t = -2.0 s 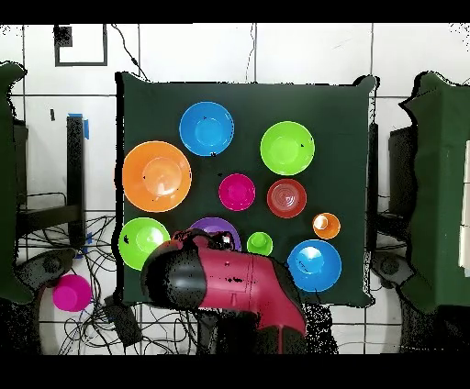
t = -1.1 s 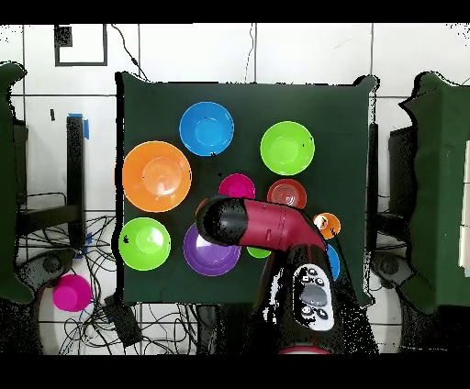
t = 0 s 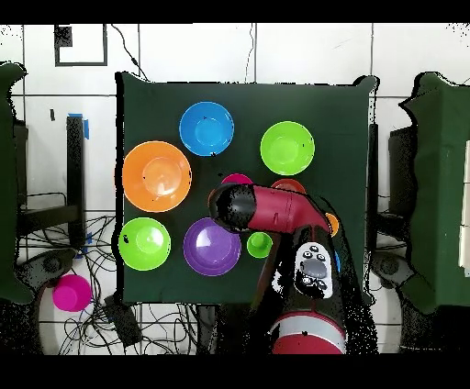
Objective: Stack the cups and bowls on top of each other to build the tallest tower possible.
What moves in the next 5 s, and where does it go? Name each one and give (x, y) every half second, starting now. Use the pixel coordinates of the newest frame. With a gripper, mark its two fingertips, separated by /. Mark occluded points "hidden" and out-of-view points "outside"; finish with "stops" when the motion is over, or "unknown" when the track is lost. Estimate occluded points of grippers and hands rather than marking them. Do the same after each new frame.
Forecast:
gripper: (244, 202)/(258, 203) (260, 206)/(275, 207) (267, 208)/(282, 210) (266, 214)/(281, 216) (264, 223)/(278, 225) (265, 231)/(279, 233) (267, 235)/(281, 237) (268, 233)/(281, 235) (275, 228)/(278, 228) (274, 227)/(277, 228) (273, 231)/(273, 231)

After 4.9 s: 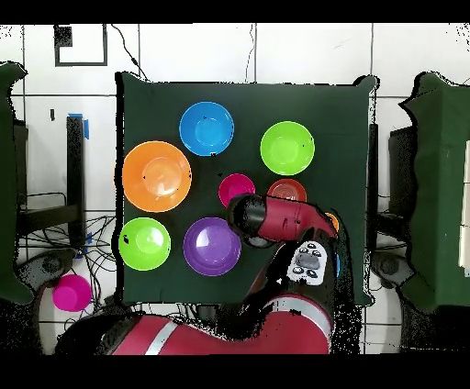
small green cup: hidden (264, 233) hidden hidden hidden (281, 163) (267, 178) (266, 183) (279, 178) (290, 186) (292, 200)
gripper: (273, 229)/(273, 229) (274, 231)/(274, 231) (281, 215)/(281, 215) (291, 190)/(291, 190) (300, 163)/(300, 163) (295, 165)/(295, 165) (281, 182)/(281, 182) (279, 186)/(279, 186) (297, 177)/(297, 177) (307, 186)/(307, 186) (310, 207)/(310, 207)

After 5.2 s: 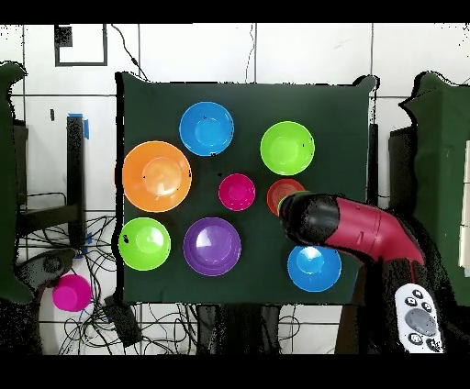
small green cup: (292, 205) (292, 208) (295, 211) (297, 215) (300, 234) (284, 249) (259, 240) (262, 237) (282, 230) (289, 226) (285, 226)
gripper: (309, 211)/(309, 211) (309, 214)/(309, 214) (310, 217)/(310, 217) (313, 217)/(313, 217) (312, 239)/(312, 239) (297, 250)/(297, 250) (269, 240)/(269, 240) (275, 238)/(275, 238) (297, 231)/(297, 231) (305, 227)/(305, 227) (299, 226)/(299, 226)

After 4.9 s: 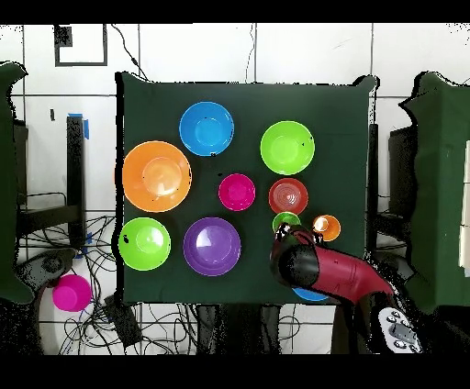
small green cup: (286, 225) (281, 230) (282, 230) (283, 222) (284, 210) (288, 202) (287, 198) (285, 202) (287, 204) (292, 195) (296, 190)
small red bowl: (289, 197) (282, 217) (283, 218) (283, 212) (284, 202) (284, 200) (284, 200) (284, 200) (284, 200) (287, 198) (289, 197)
gripper: (300, 226)/(300, 226) (294, 226)/(294, 226) (296, 222)/(296, 222) (295, 219)/(295, 219) (298, 214)/(298, 214) (305, 202)/(305, 202) (301, 200)/(301, 200) (297, 205)/(297, 205) (298, 206)/(298, 206) (304, 195)/(304, 195) (298, 183)/(311, 186)

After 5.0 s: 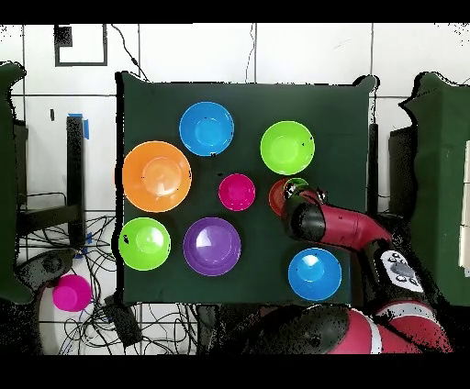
small green cup: (296, 190) (286, 192) (270, 200) stops
small red bowl: (289, 197) (282, 198) (267, 206) stops
gripper: (301, 184)/(310, 186) (290, 183)/(303, 186) (274, 197)/(287, 200) (275, 201)/(288, 204) (276, 204)/(289, 207) (282, 205)/(296, 209) (285, 205)/(301, 211) (283, 207)/(299, 213) (259, 214)/(275, 219) (242, 212)/(258, 216) (227, 208)/(242, 210)

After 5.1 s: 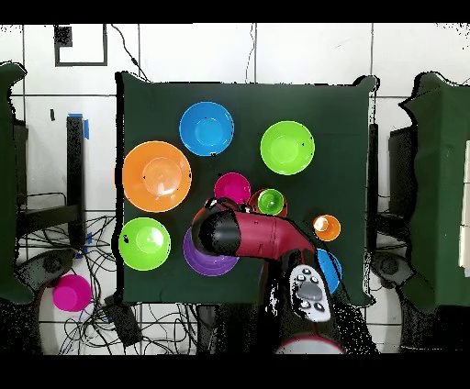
small pink bowl: (232, 191) (232, 191) (232, 191) (232, 191) (232, 191) (234, 191) (238, 184) (240, 182) (239, 183) (233, 191) (229, 194)
gripper: (225, 199)/(239, 202) (227, 183)/(240, 187) (225, 174)/(238, 179) (216, 170)/(229, 177) (217, 173)/(229, 180) (223, 175)/(234, 182) (226, 171)/(234, 176) (227, 170)/(230, 172) (228, 170)/(231, 172) (220, 180)/(220, 180) (216, 184)/(216, 184)

